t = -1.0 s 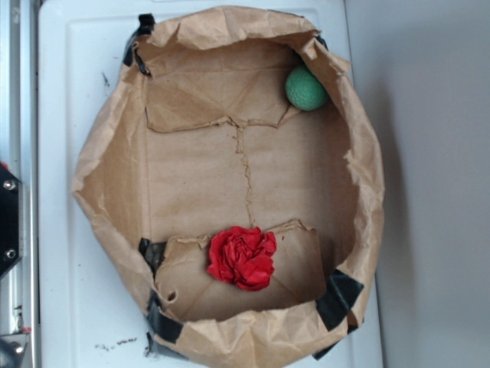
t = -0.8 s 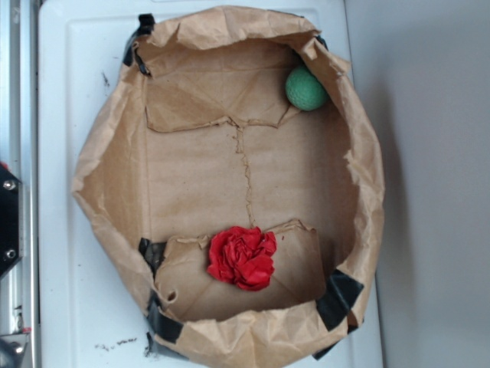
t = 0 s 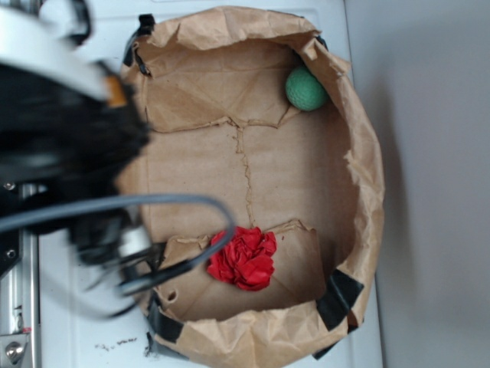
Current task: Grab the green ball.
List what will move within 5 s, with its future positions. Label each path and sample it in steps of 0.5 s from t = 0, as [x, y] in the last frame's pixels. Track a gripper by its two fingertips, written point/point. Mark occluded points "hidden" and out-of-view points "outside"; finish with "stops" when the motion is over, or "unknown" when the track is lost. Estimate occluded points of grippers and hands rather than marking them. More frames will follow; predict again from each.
brown paper bag: [231, 188] [231, 188] [231, 188] [232, 187] [232, 187] [233, 186] [234, 185] [235, 184] [240, 182] [236, 189] [234, 192]
black robot gripper: [136, 239]/[115, 149] [227, 206]/[217, 121] [251, 188]/[228, 106] [269, 176]/[242, 96] [287, 163]/[257, 86] [303, 151]/[269, 77] [313, 141]/[273, 74] [322, 133]/[279, 70] [331, 129]/[289, 67] [335, 129]/[294, 73] [335, 128]/[294, 77]

